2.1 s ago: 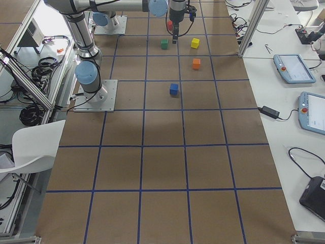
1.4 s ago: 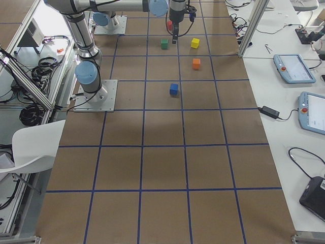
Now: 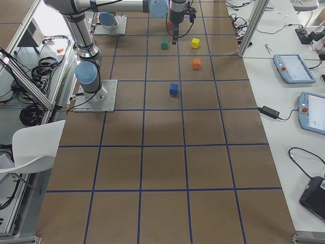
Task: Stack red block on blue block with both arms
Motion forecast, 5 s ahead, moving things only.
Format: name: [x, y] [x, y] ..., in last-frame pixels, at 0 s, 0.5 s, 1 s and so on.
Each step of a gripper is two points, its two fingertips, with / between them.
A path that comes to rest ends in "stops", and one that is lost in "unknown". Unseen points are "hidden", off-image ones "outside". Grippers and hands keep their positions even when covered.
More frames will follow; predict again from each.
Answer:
red block: [170, 25] [170, 25] hidden hidden [181, 25] [175, 39] [170, 51] [170, 57] stops
robot's left gripper: [172, 18]/[173, 25] [169, 19]/[170, 25] [167, 21]/[168, 26] [178, 15]/[178, 19] [178, 25]/[178, 29] [170, 41]/[170, 45] [167, 49]/[167, 54] [167, 52]/[167, 58] [170, 41]/[169, 49] [175, 12]/[175, 20] outside
robot's right gripper: [174, 34]/[174, 44] [174, 34]/[174, 44] [173, 35]/[174, 45] [173, 35]/[173, 45] [173, 35]/[173, 45] [173, 35]/[174, 45] [173, 35]/[174, 45] [173, 35]/[174, 45] [173, 34]/[173, 45] [169, 38]/[169, 48] [167, 44]/[167, 53]

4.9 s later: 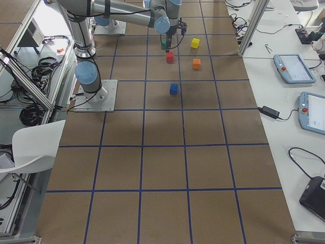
red block: [170, 57] [170, 57] [170, 57] [170, 57] [170, 57] [170, 57] [172, 56] [173, 64] [174, 74] [175, 83] [175, 84]
robot's right gripper: [167, 43]/[167, 52] [167, 48]/[166, 56] [169, 50]/[168, 59] [169, 51]/[168, 60] [168, 51]/[167, 60] [167, 53]/[166, 59] [170, 52]/[169, 57] [174, 60]/[174, 65] [174, 73]/[174, 79] [172, 80]/[172, 87] [172, 81]/[172, 87]

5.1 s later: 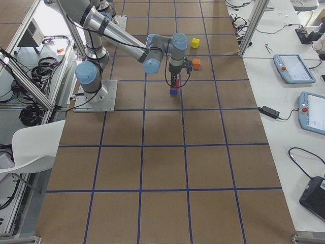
robot's right gripper: [172, 81]/[172, 87] [173, 82]/[172, 88] [173, 82]/[172, 88] [173, 81]/[172, 88] [173, 81]/[172, 87] [175, 81]/[173, 87] [175, 81]/[173, 87] [174, 80]/[173, 86] [174, 80]/[172, 87] [174, 78]/[171, 88] [176, 70]/[173, 81]

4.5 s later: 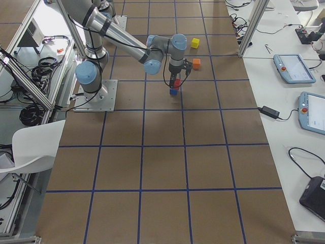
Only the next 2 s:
robot's right gripper: [174, 78]/[171, 88] [175, 69]/[173, 79] [175, 45]/[174, 55] [174, 32]/[174, 42] [175, 31]/[175, 41]

